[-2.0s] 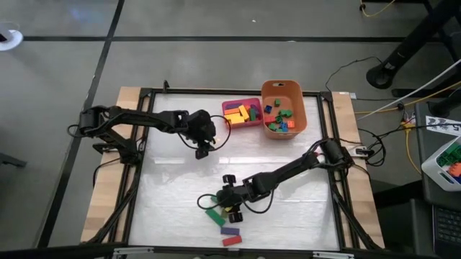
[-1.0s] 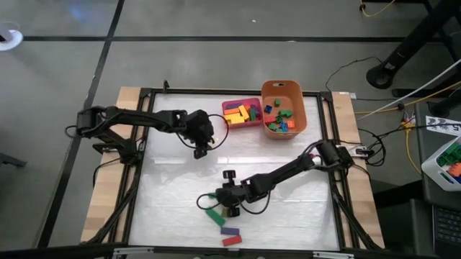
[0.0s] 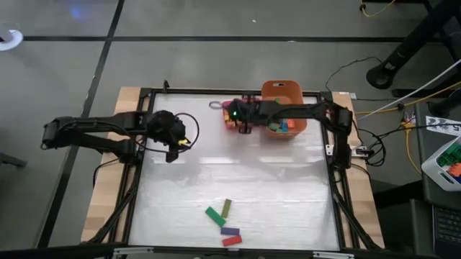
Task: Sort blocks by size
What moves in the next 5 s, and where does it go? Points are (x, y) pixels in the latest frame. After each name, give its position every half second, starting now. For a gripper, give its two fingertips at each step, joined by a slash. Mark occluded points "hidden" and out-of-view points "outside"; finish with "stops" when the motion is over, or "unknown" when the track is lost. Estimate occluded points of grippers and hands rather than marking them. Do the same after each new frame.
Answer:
long green block: (215, 217) (215, 217) (215, 217) (215, 217) (215, 217) (215, 217) (215, 217) (223, 187) (232, 150) (234, 133) (234, 121)
robot's left gripper: (190, 143)/(190, 147) (199, 157)/(198, 160) (202, 175)/(200, 179) (213, 196)/(211, 200) (222, 213)/(217, 220) (218, 211)/(212, 219) (216, 211)/(211, 218) (219, 209)/(216, 213) (231, 156)/(230, 160) (230, 114)/(231, 119) (235, 108)/(237, 115)
robot's right gripper: (240, 113)/(241, 110) (240, 111)/(241, 107) (243, 113)/(244, 106) (238, 128)/(238, 120) (237, 170)/(234, 161) (243, 197)/(239, 189) (244, 211)/(240, 202) (241, 222)/(236, 214) stops

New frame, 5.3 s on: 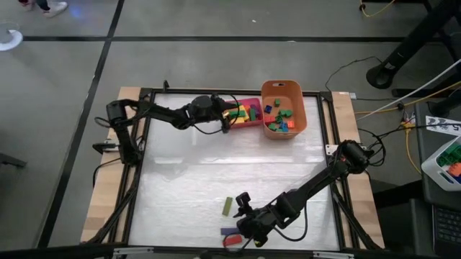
olive green block: (228, 206) (228, 206) (228, 206) (227, 205) (227, 204) (224, 197) hidden hidden hidden hidden hidden
robot's left gripper: (237, 107)/(240, 114) (224, 137)/(224, 143) (209, 158)/(208, 165) (207, 172)/(204, 179) (206, 175)/(203, 182) (205, 178)/(202, 185) (203, 183)/(199, 190) (202, 184)/(198, 191) (202, 184)/(198, 191) (207, 194)/(202, 201) (218, 213)/(213, 220)
robot's right gripper: (237, 226)/(234, 217) (233, 216)/(228, 209) (231, 207)/(225, 202) (230, 208)/(223, 203) (231, 209)/(225, 205) (225, 192)/(221, 189) (234, 135)/(231, 131) (248, 109)/(246, 105) (248, 110)/(246, 105) (253, 114)/(249, 105) (245, 126)/(240, 117)

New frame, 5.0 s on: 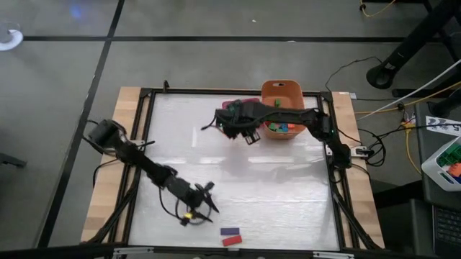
purple block: (230, 231) (230, 231) (230, 231) (230, 231) (231, 231) (233, 228) (235, 222) (249, 189) (245, 162) (242, 134) (238, 112)
robot's left gripper: (218, 213)/(213, 220) (229, 226)/(225, 234) (227, 228)/(223, 236) (226, 228)/(223, 236) (230, 231)/(226, 239) (231, 221)/(229, 229) (233, 221)/(233, 222) (245, 191)/(245, 192) (244, 132)/(244, 133) (236, 113)/(237, 115) (235, 113)/(235, 115)
robot's right gripper: (245, 126)/(240, 117) (247, 161)/(239, 152) (257, 183)/(249, 175) (253, 205)/(245, 196) (251, 219)/(243, 211) (253, 227)/(245, 219) (252, 227)/(244, 219) (260, 219)/(252, 213) (273, 184)/(267, 177) (263, 187)/(261, 176) (250, 208)/(245, 197)

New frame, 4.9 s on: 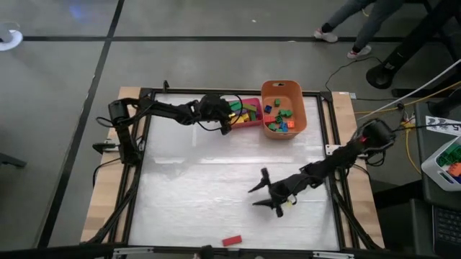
red block: (232, 241) (232, 241) (232, 241) (232, 241) (232, 241) (232, 241) (231, 240) (228, 193) (225, 145) (235, 117) (238, 112)
robot's left gripper: (235, 113)/(236, 115) (233, 109)/(234, 111) (235, 111)/(235, 113) (233, 109)/(236, 115) (236, 114)/(239, 121) (238, 115)/(240, 122) (233, 110)/(235, 118) (194, 122)/(195, 129) (176, 147)/(175, 153) (179, 154)/(177, 160) (179, 154)/(178, 160)
robot's right gripper: (253, 203)/(249, 191) (244, 224)/(239, 213) (247, 231)/(243, 219) (240, 244)/(235, 233) (239, 245)/(235, 234) (240, 244)/(236, 232) (238, 239)/(236, 233) (228, 222)/(227, 216) (226, 156)/(226, 151) (241, 118)/(242, 113) (242, 116)/(243, 110)

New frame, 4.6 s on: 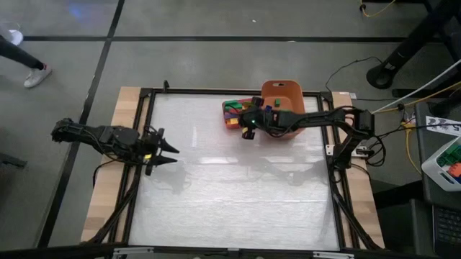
red block: (238, 112) (238, 112) (240, 110) (243, 109) (250, 106) stops
robot's left gripper: (179, 154)/(178, 160) (179, 154)/(177, 161) (181, 150)/(180, 157) (187, 147)/(186, 153) (186, 142)/(186, 149) stops
robot's right gripper: (242, 116)/(243, 111) (242, 116)/(243, 110) (244, 113)/(245, 108) (243, 115)/(246, 106) (251, 118)/(253, 108) (271, 134)/(272, 123) (283, 159)/(281, 147) (288, 164)/(287, 152) (291, 158)/(291, 147) (291, 169)/(289, 159) (289, 170)/(287, 160)

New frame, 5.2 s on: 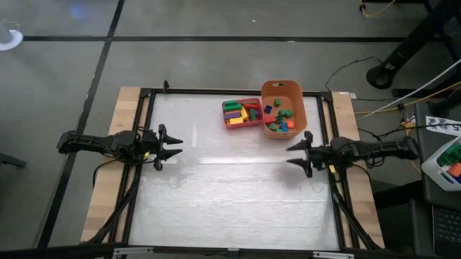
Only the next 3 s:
robot's right gripper: (286, 162)/(286, 152) (285, 151)/(285, 141) (286, 156)/(286, 145) (289, 160)/(289, 149) (288, 157)/(288, 146) stops

